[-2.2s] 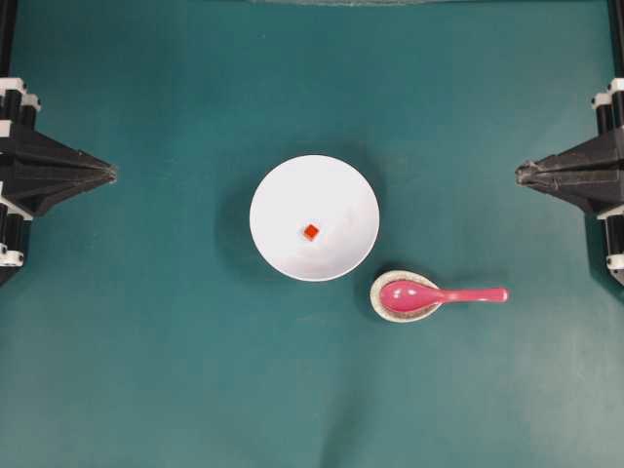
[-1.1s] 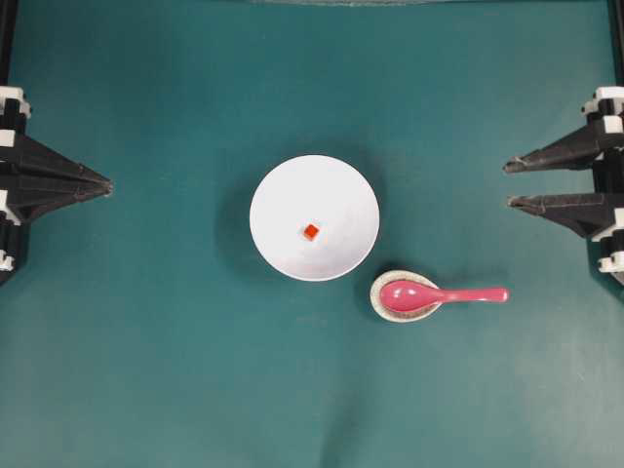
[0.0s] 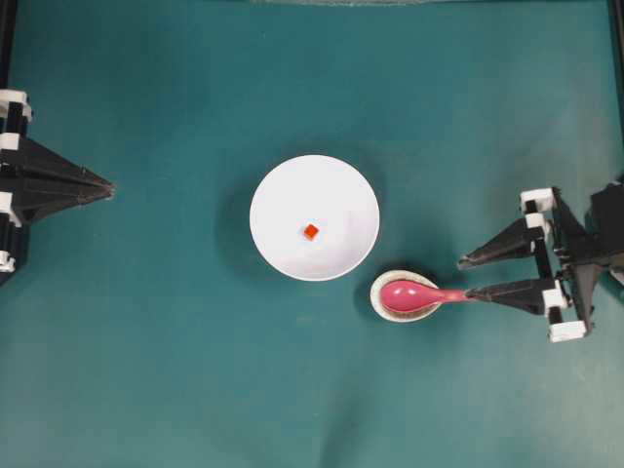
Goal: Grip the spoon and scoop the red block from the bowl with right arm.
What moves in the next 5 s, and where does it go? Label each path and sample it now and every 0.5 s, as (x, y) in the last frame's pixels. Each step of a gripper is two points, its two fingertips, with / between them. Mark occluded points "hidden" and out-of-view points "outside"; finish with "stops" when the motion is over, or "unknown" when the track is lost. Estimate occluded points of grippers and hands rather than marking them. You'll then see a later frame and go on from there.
pink spoon: (435, 295) (435, 295) (435, 295) (435, 295) (434, 295) (433, 294) (429, 296) (415, 289) (397, 270) (378, 247) (359, 225)
robot's left gripper: (101, 176)/(100, 185) (102, 176)/(101, 186) (103, 177)/(102, 186) (103, 177)/(102, 186) (103, 177)/(102, 186) (103, 178)/(102, 188) (103, 179)/(102, 188) (103, 179)/(102, 188) (106, 181)/(105, 190) (112, 185)/(111, 194) (109, 185)/(108, 194)
robot's right gripper: (459, 300)/(450, 245) (448, 311)/(444, 259) (449, 313)/(446, 263) (448, 312)/(445, 262) (447, 309)/(445, 266) (447, 304)/(445, 271) (444, 306)/(442, 273) (437, 301)/(434, 266) (408, 261)/(407, 225) (395, 219)/(395, 187) (376, 214)/(377, 184)

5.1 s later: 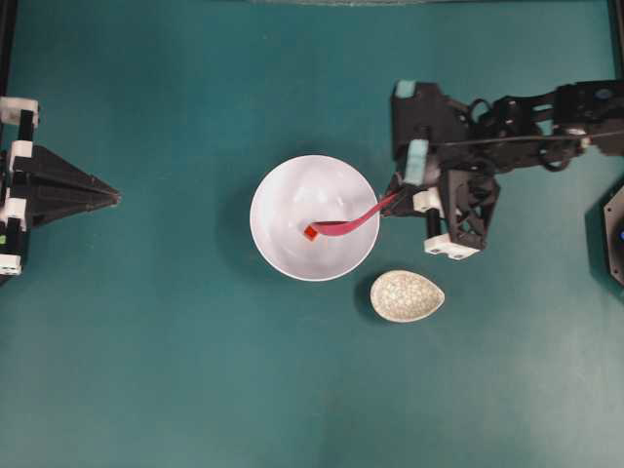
pink spoon: (355, 220) (355, 224) (367, 235) (395, 257) (424, 278) (422, 306) (421, 309) (431, 296) stops
robot's right gripper: (373, 217)/(373, 187) (364, 213)/(361, 183) (402, 246)/(395, 214) (449, 288)/(443, 257) (449, 290)/(443, 261) (447, 300)/(438, 251) (444, 310)/(435, 257) (447, 306)/(442, 255) (454, 314)/(447, 263) (444, 311)/(439, 262) (445, 307)/(441, 258)

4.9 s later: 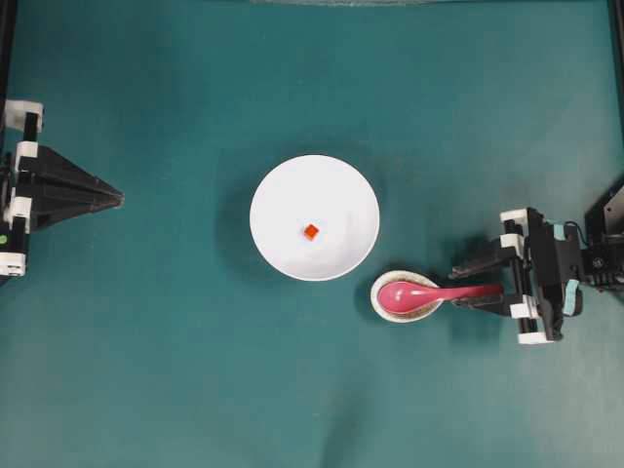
pink spoon: (431, 295) (431, 295) (430, 295) (430, 294) (430, 295) (428, 291) (425, 282) (408, 261) (384, 234) (361, 215) (355, 223)
robot's right gripper: (444, 308)/(440, 259) (451, 310)/(446, 261) (446, 314)/(440, 265) (444, 315)/(438, 266) (444, 311)/(439, 270) (443, 309)/(439, 270) (442, 305)/(438, 270) (417, 264)/(415, 227) (403, 231)/(400, 191) (381, 221)/(377, 184) (365, 225)/(360, 190)

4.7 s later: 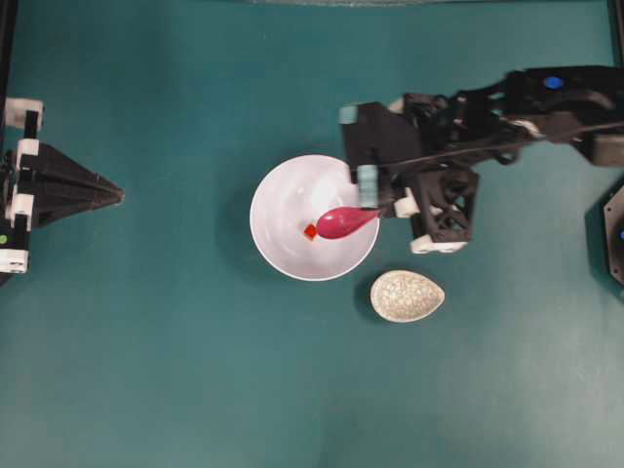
pink spoon: (355, 217) (356, 226) (344, 227) (318, 210) (310, 201) (306, 195) (303, 190) (311, 199) (318, 204) (325, 207) (332, 207)
small red block: (311, 232) (311, 232) (306, 227) (286, 203) (279, 196) (276, 194) (273, 193) (275, 201) (281, 205) (287, 208) (292, 207)
robot's right gripper: (371, 221)/(366, 184) (365, 227)/(360, 192) (354, 229)/(350, 195) (320, 212)/(317, 178) (315, 202)/(315, 168) (313, 194)/(313, 159) (307, 193)/(307, 157) (320, 208)/(319, 172) (321, 203)/(321, 167) (332, 212)/(332, 174) (348, 217)/(347, 176)

